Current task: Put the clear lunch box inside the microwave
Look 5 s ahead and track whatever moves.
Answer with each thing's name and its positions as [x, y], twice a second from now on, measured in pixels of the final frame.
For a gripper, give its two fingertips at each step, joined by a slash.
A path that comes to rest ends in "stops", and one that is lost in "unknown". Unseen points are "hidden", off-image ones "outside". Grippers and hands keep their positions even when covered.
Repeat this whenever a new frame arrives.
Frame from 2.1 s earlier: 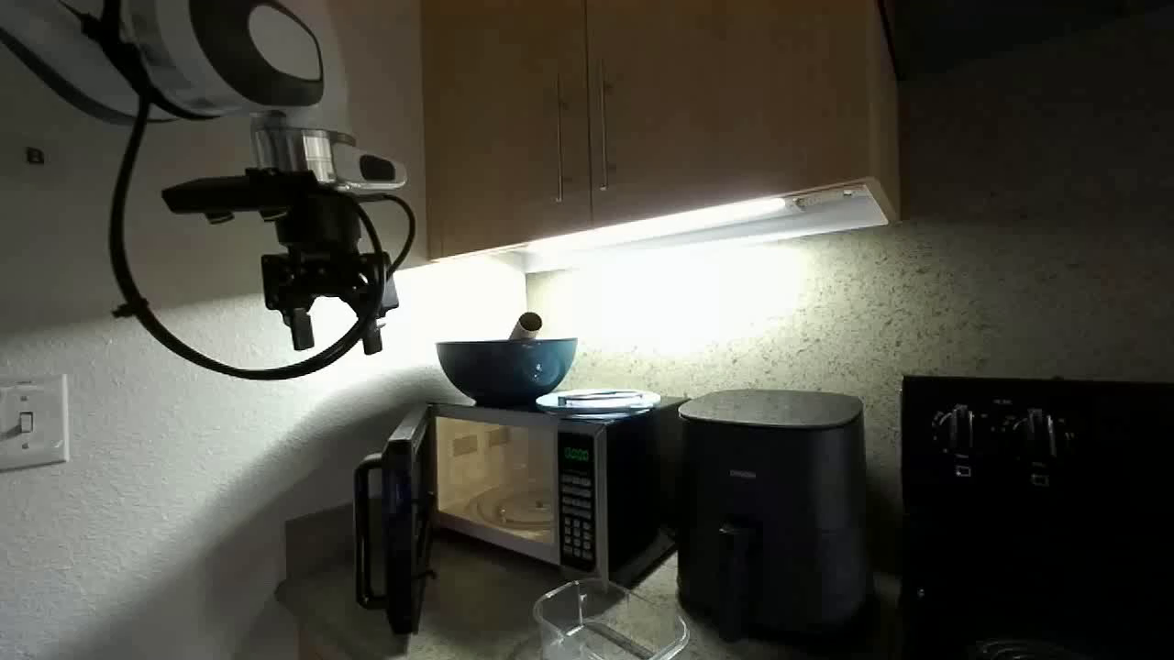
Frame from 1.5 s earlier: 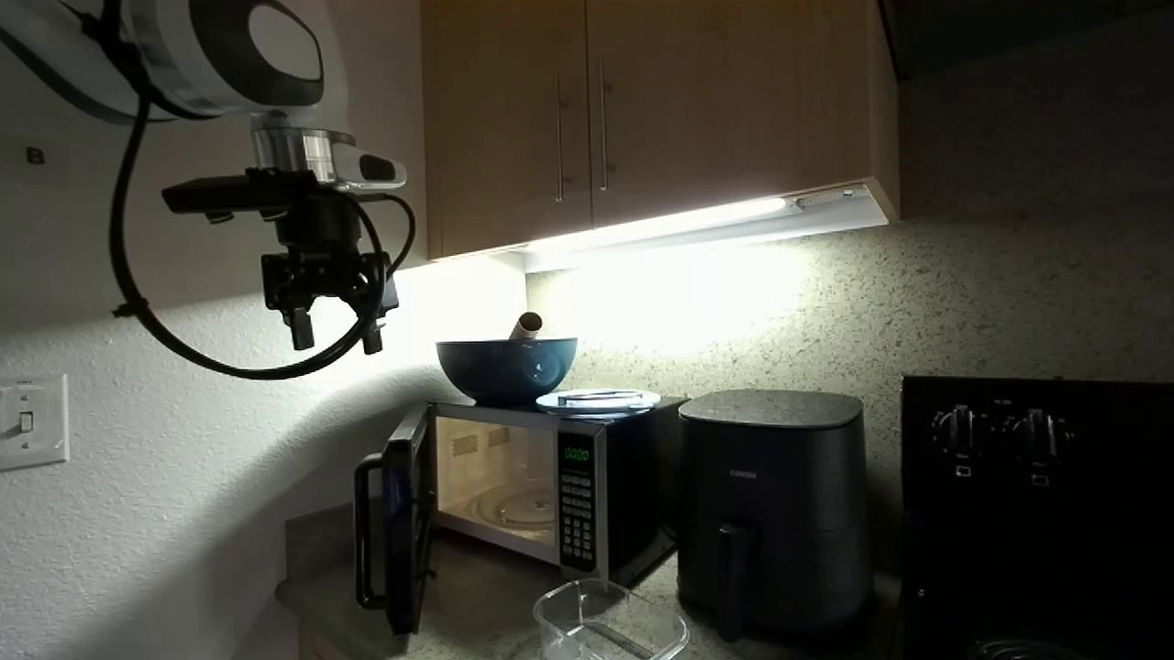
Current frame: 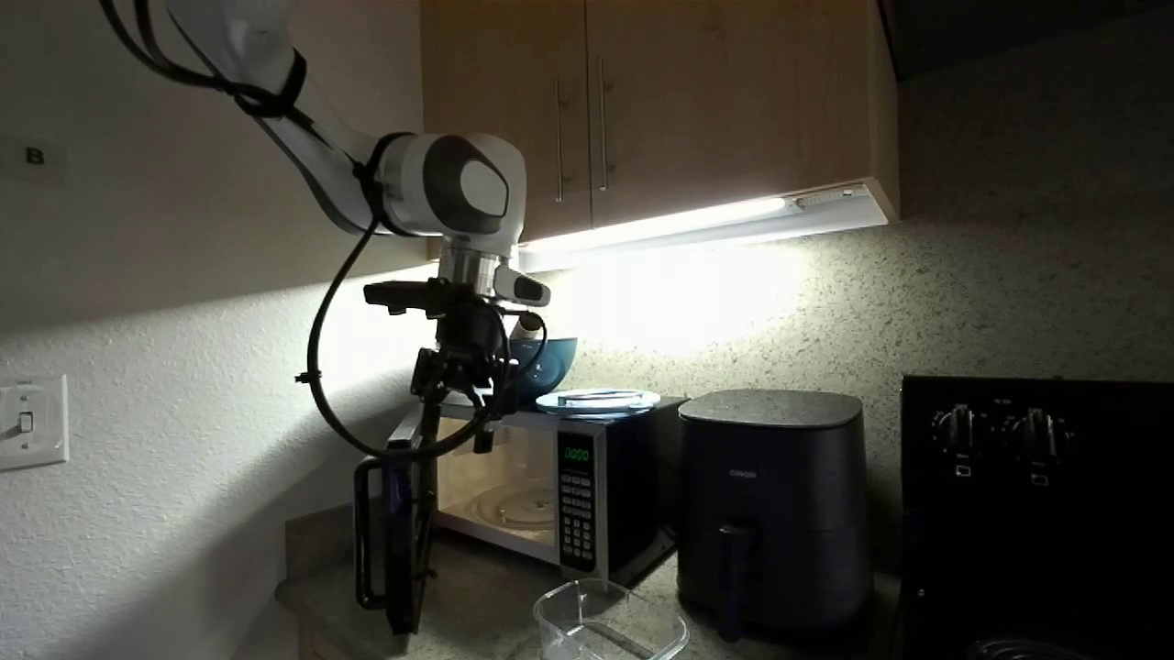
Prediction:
black microwave door: [407, 519] [407, 519] [407, 519] [407, 519] [407, 519] [404, 519] [387, 521] [388, 521] [395, 520] [419, 516] [440, 511]
gripper: [481, 453]/[432, 438] [480, 460]/[436, 438] [486, 488]/[443, 466] [504, 492]/[460, 473] [503, 493]/[459, 474] [469, 514]/[418, 497] [441, 526]/[384, 510] [433, 528]/[373, 512] [445, 524]/[388, 508] [470, 521]/[421, 504] [504, 514]/[469, 495]

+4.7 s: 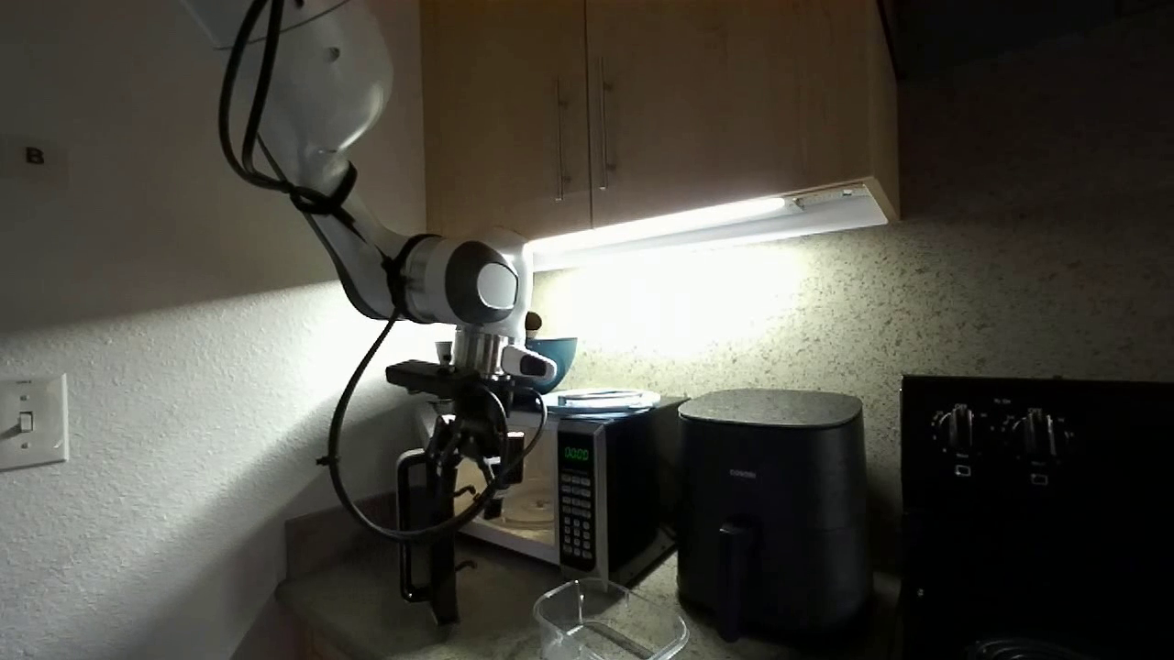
black microwave door: [435, 513] [445, 510] [456, 506] [466, 502] [471, 499] stops
gripper: [489, 518]/[447, 499] [507, 513]/[477, 494] [497, 513]/[474, 497] [525, 466]/[516, 443] [536, 437]/[531, 412] [530, 447]/[518, 421] [512, 461]/[487, 438] [488, 433]/[457, 412] [489, 414]/[458, 392] [510, 403]/[481, 381] [528, 427]/[501, 403]

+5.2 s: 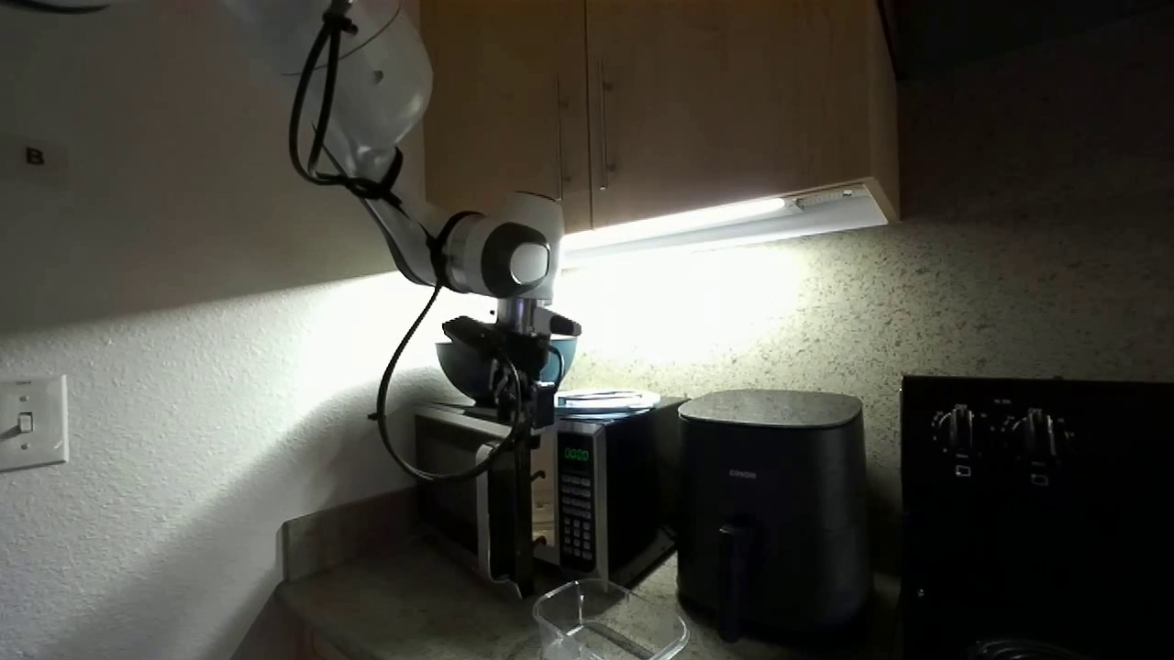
black microwave door: [475, 497] [464, 502] [446, 510] [424, 516] [420, 517] [420, 517] [420, 517] [400, 516] [366, 514] [332, 512] [320, 510]
gripper: [531, 448]/[505, 425] [521, 447]/[495, 426] [483, 446]/[457, 433] [435, 441]/[401, 441] [445, 447]/[408, 451] [465, 458]/[428, 454] [490, 473]/[455, 455] [481, 477]/[444, 459] [431, 508]/[383, 503] [403, 533]/[348, 536] [439, 533]/[388, 534]

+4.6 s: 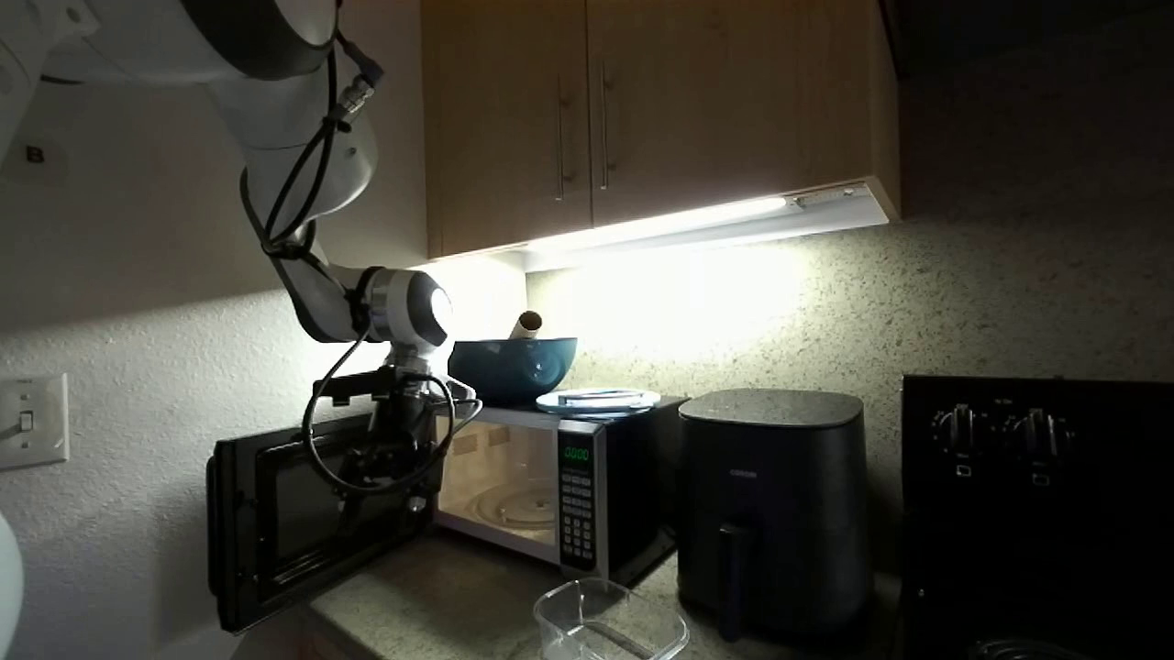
gripper: [404, 533]/[349, 536] [461, 535]/[412, 535] [531, 546]/[495, 538] [536, 539]/[508, 521] [514, 537]/[500, 508] [510, 561]/[498, 529] [534, 629]/[525, 589] [561, 647]/[549, 604] [563, 655]/[551, 611] outside/[577, 616] outside/[608, 628]

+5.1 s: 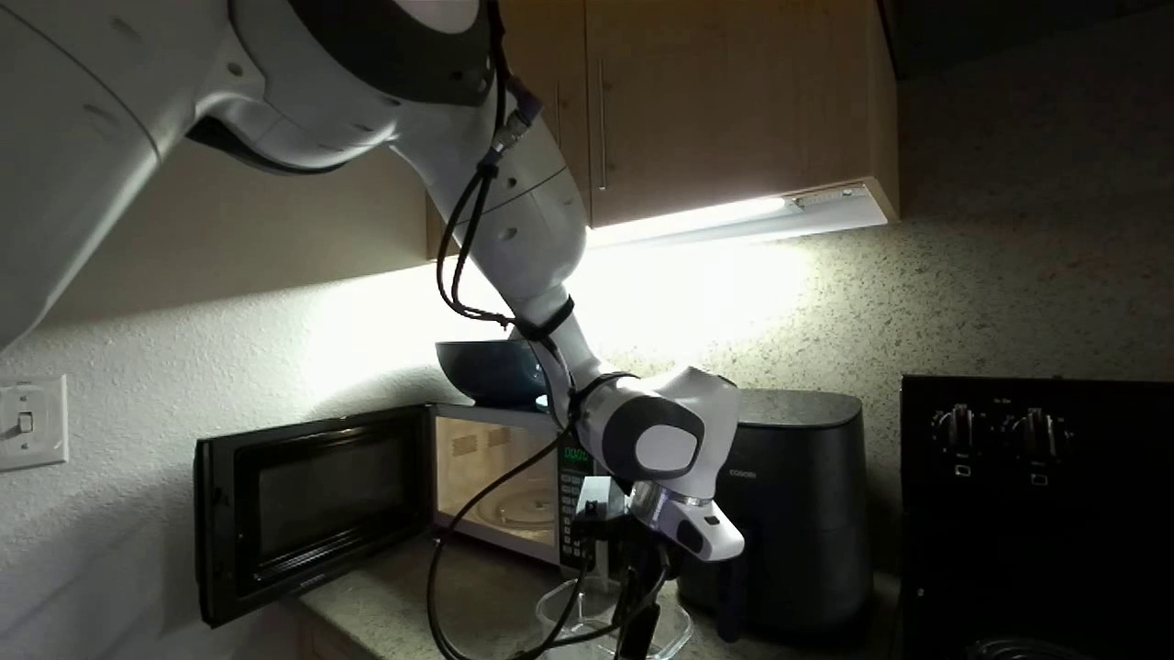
clear lunch box: [613, 631] [605, 633] [597, 635] [589, 640] [589, 640] [587, 640] [583, 639] [571, 638] [529, 641] [468, 649] [414, 647]
gripper: outside/[619, 629] outside/[621, 636] outside/[566, 651] [533, 651]/[532, 646] outside/[548, 647] outside/[571, 648] outside outside outside outside outside

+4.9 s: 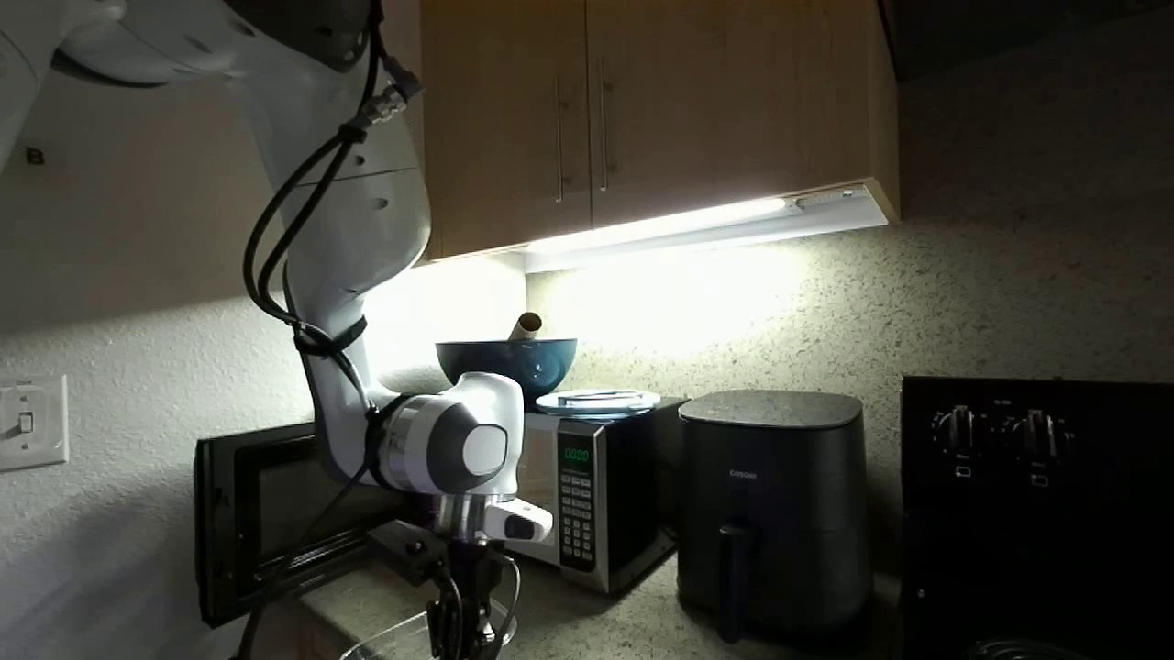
clear lunch box: [429, 653] [372, 631] [333, 606] [323, 575] [332, 550] [350, 522] [366, 503] [387, 495] [416, 491] [444, 504] [457, 516]
gripper: outside outside [366, 627]/[363, 624] [353, 599]/[351, 595] [375, 580]/[373, 577] [385, 543]/[383, 540] [402, 521]/[400, 518] [432, 493]/[429, 490] [466, 488]/[463, 486] [500, 495]/[498, 493] [506, 509]/[503, 507]

